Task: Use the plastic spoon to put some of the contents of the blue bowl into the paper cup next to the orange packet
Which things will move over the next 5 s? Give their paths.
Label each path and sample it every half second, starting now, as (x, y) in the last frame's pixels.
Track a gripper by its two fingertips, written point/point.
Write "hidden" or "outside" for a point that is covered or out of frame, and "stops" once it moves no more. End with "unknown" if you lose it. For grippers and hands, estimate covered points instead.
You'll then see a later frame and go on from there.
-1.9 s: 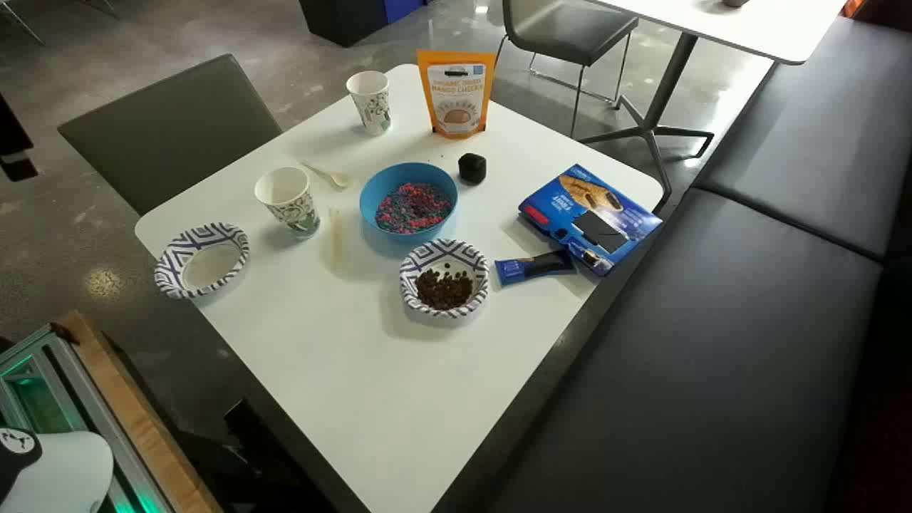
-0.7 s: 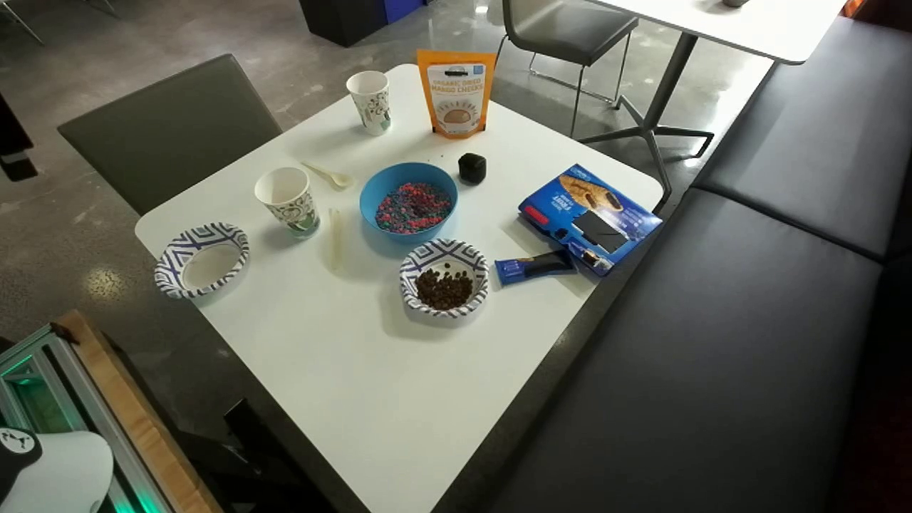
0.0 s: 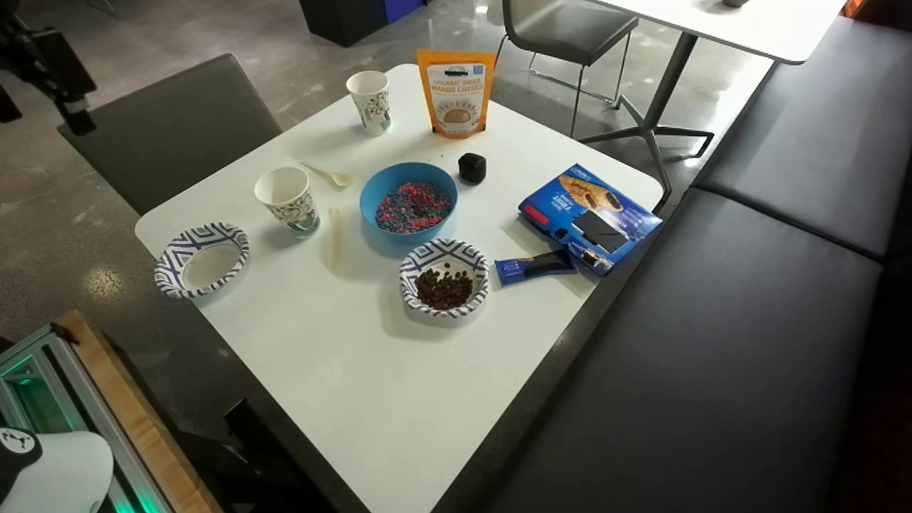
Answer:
gripper: (87, 133)/(17, 122) (190, 107)/(120, 117) (256, 110)/(199, 130) (278, 118)/(228, 139) (292, 121)/(245, 145) (303, 133)/(264, 161) (319, 140)/(286, 166) (334, 147)/(303, 171) (342, 151)/(319, 171) (342, 161)/(328, 172) (338, 169)/(333, 172)

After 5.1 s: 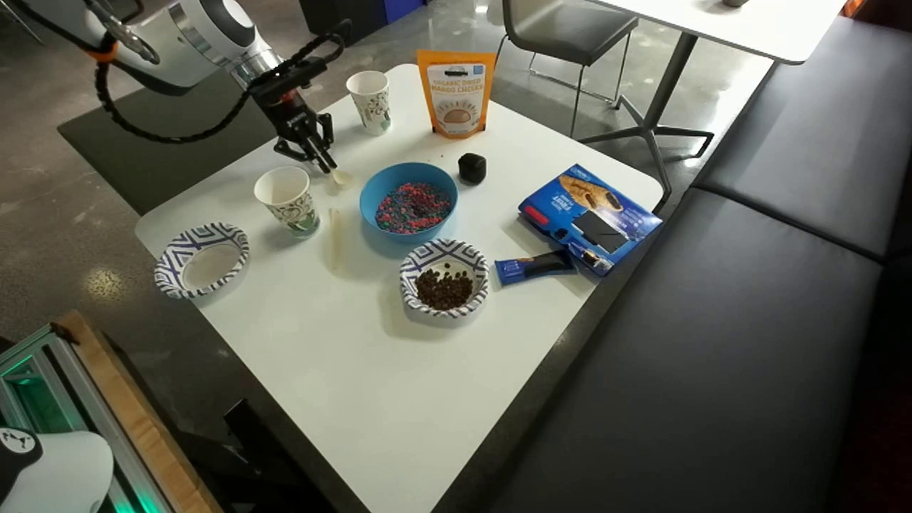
white plastic spoon: (328, 167) (298, 113) (300, 89) (304, 107) (308, 133) (340, 124) (373, 116) (394, 130) (403, 152) (407, 161) (411, 169)
gripper: (335, 166)/(330, 170) (306, 116)/(301, 119) (305, 82)/(299, 85) (318, 126)/(311, 129) (317, 133)/(310, 135) (344, 126)/(336, 129) (376, 110)/(368, 112) (404, 124)/(396, 125) (407, 153)/(400, 154) (409, 154)/(401, 155) (415, 167)/(408, 168)

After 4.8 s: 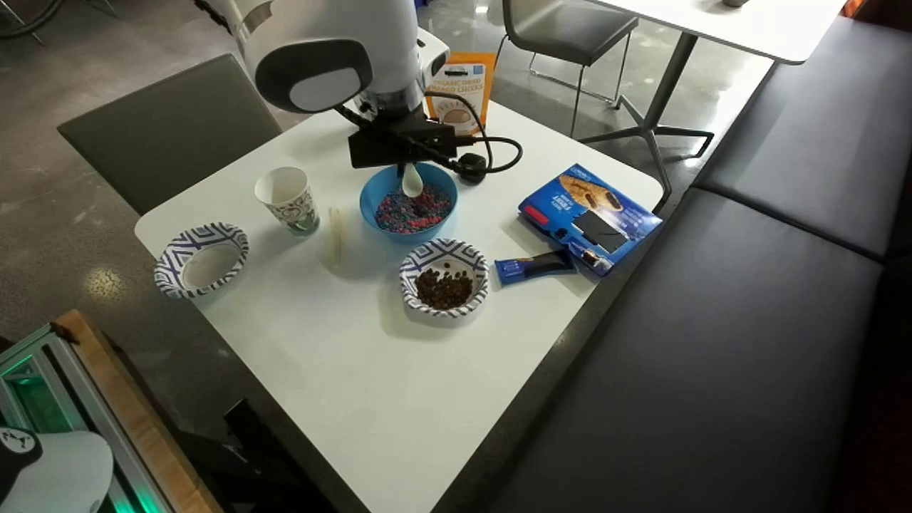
white plastic spoon: (409, 164) (413, 178) (418, 191) hidden hidden hidden (410, 195) (408, 197) (405, 190) (402, 180) (401, 173)
spoonful of pink and blue candy: (418, 212) (418, 212) (418, 212) (418, 214) (419, 215) (420, 216) (422, 217) (422, 217) (418, 209) (415, 199) (414, 191)
gripper: (413, 161)/(406, 162) (415, 172)/(409, 173) (422, 180)/(416, 182) (427, 186)/(421, 189) (424, 191)/(418, 193) (419, 197)/(413, 200) (418, 201)/(412, 204) (416, 201)/(410, 205) (411, 193)/(405, 197) (409, 182)/(403, 186) (406, 174)/(400, 177)

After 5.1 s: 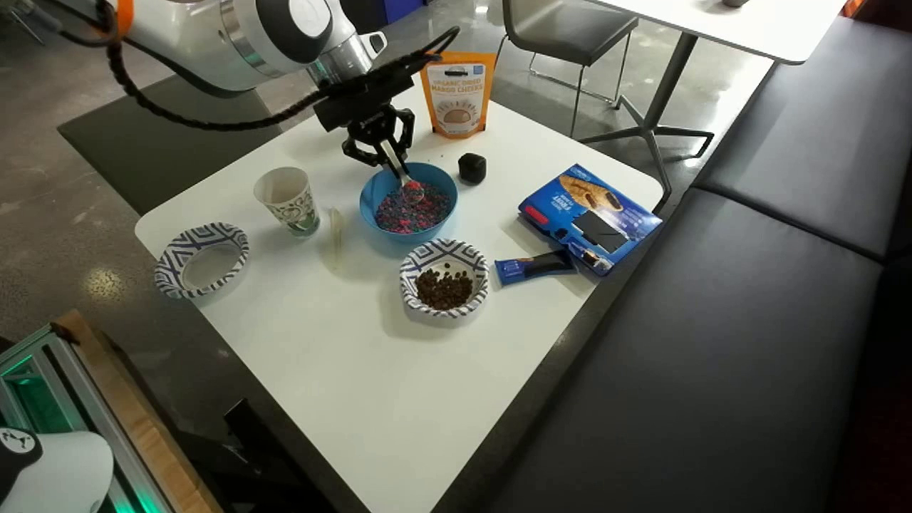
white plastic spoon: (400, 171) (394, 158) (361, 131) (338, 104) (339, 96) (339, 93) (335, 77) (338, 65) (345, 57) stops
spoonful of pink and blue candy: (413, 190) (407, 178) (376, 151) (352, 122) (353, 115) (355, 111) (351, 94) (354, 79) (361, 71) stops
gripper: (407, 171)/(400, 175) (402, 159)/(395, 162) (370, 136)/(363, 140) (346, 107)/(340, 111) (347, 101)/(341, 105) (348, 99)/(342, 102) (341, 82)/(336, 86) (342, 69)/(338, 73) (350, 57)/(346, 61) (355, 59)/(352, 63) (356, 61)/(352, 65)

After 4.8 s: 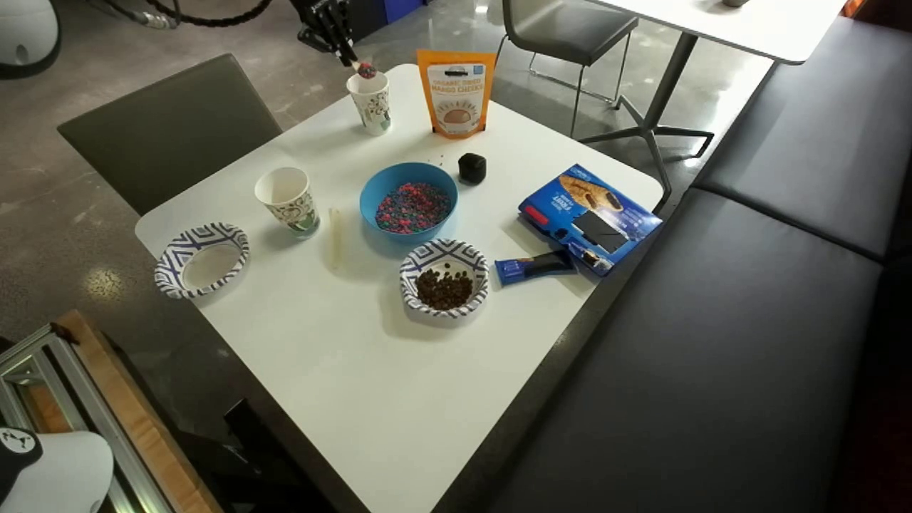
white plastic spoon: (351, 57) (355, 61) (358, 62) (361, 62) (358, 63) (353, 58) (348, 52) (342, 46) (318, 23) (330, 62) (343, 101)
gripper: (355, 60)/(351, 63) (357, 63)/(353, 66) (357, 64)/(352, 67) (362, 59)/(358, 62) (359, 61)/(355, 64) (353, 55)/(348, 58) (347, 48)/(343, 51) (339, 42)/(335, 47) (316, 16)/(312, 21) (342, 59)/(336, 63) (356, 116)/(350, 120)

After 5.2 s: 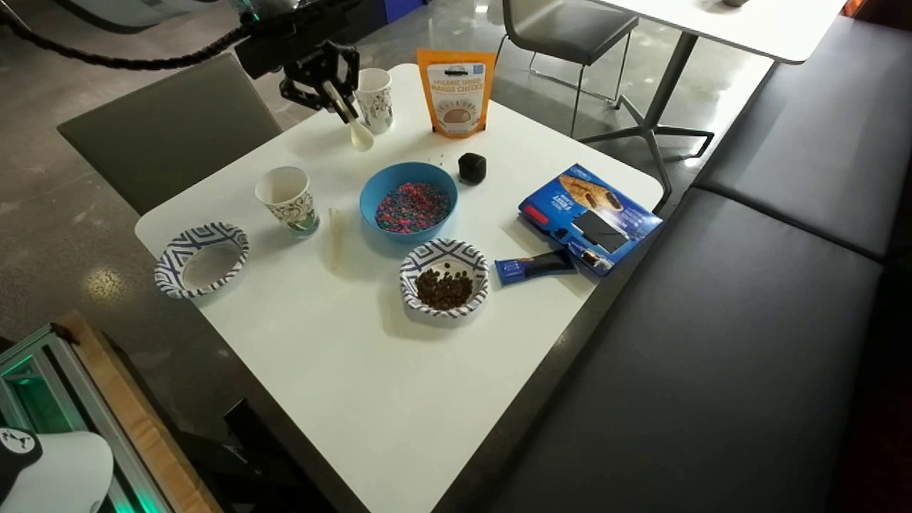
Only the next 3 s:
white plastic spoon: (348, 117) (351, 119) (377, 137) (394, 159) (404, 174) (415, 191) (416, 192)
gripper: (355, 115)/(349, 119) (358, 116)/(351, 120) (384, 134)/(376, 137) (397, 155)/(390, 159) (406, 172)/(400, 175) (420, 175)/(402, 183) (405, 151)/(357, 163)

